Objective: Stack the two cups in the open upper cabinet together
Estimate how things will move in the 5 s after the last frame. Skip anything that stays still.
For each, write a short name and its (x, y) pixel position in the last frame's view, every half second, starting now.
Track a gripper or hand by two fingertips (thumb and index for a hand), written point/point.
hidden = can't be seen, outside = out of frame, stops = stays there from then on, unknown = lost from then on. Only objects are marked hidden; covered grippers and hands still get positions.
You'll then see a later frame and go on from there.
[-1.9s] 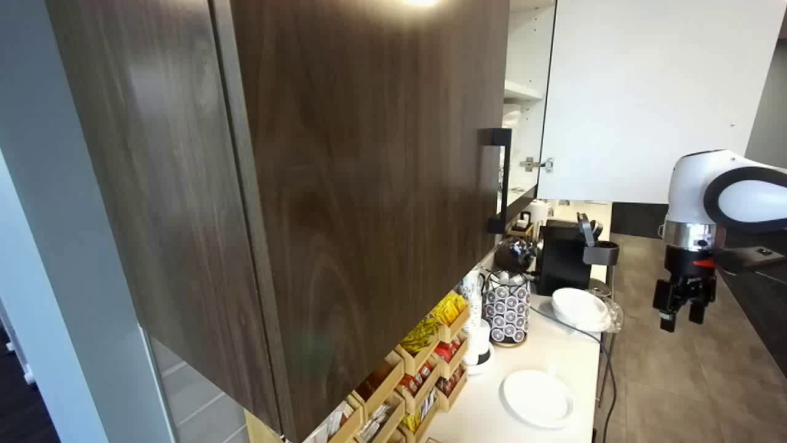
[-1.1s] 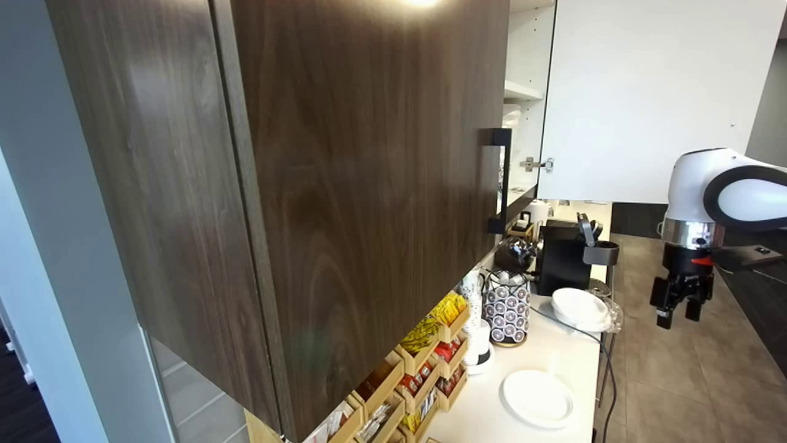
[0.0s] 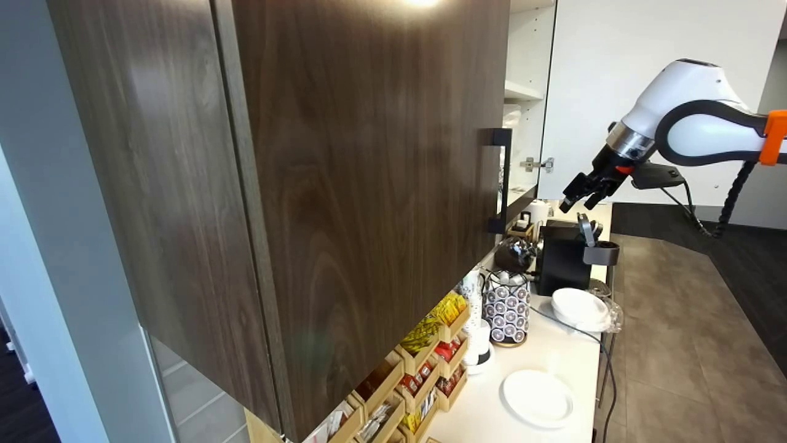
patterned paper cup: (502, 176) (502, 176) (502, 176) (502, 176) (502, 176) (502, 176) (502, 176) (512, 173) (515, 171) (516, 150) (510, 123)
gripper: (586, 207)/(564, 211) (578, 187)/(556, 189) (555, 152)/(533, 152) (544, 152)/(520, 153) (537, 157)/(511, 156) (528, 159)/(502, 156) (527, 166)/(507, 165) (524, 169)/(519, 169) (524, 164)/(523, 164) (527, 146)/(525, 146) (517, 117)/(516, 117)

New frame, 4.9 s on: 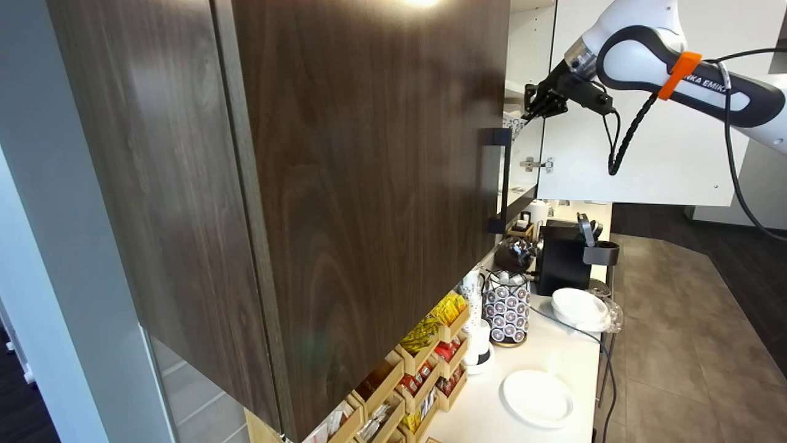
patterned paper cup: (513, 126) (502, 115) (500, 117) (498, 120) hidden hidden hidden hidden hidden hidden hidden
gripper: (523, 122)/(522, 122) (507, 115)/(506, 114) (505, 123)/(504, 122) (504, 127)/(503, 127) (496, 133)/(495, 132) (488, 132)/(488, 132) (490, 130)/(489, 129) (487, 134)/(486, 133) (487, 138)/(486, 138) (494, 147)/(493, 146) (495, 149)/(494, 149)

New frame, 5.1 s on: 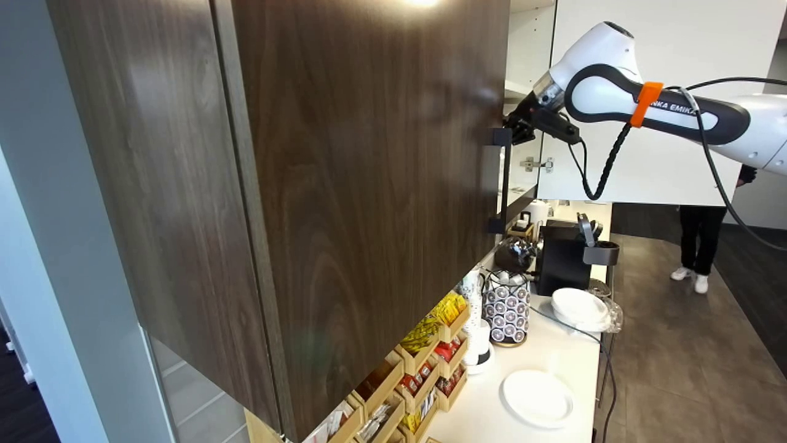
human hand on the left: outside (649, 211)/(645, 214) (622, 211)/(619, 216) (594, 223)/(591, 226) (600, 222)/(597, 225) (607, 221)/(603, 224) (618, 223)/(618, 227) outside outside outside outside
human hand on the right: (739, 182)/(737, 186) (734, 194)/(732, 199) outside outside outside (705, 237)/(708, 242) outside outside outside outside outside
gripper: (494, 150)/(493, 150) (483, 159)/(482, 159) (478, 166)/(474, 164) (478, 169)/(467, 166) (473, 169)/(472, 169) (488, 157)/(487, 157) (504, 159)/(503, 159) (504, 167)/(498, 167) (518, 152)/(497, 151) (544, 121)/(521, 119) (568, 116)/(548, 117)

